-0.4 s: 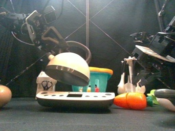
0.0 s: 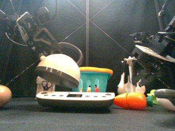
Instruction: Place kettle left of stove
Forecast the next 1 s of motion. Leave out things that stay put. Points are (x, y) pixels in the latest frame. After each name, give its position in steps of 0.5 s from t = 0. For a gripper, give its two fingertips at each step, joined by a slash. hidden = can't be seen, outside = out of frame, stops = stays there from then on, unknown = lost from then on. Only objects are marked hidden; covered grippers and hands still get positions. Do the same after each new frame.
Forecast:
white toy kettle with gray handle: (59, 67) (36, 68) (29, 81)
left gripper: (62, 50)/(56, 54) (40, 54)/(35, 56) (33, 66)/(28, 68)

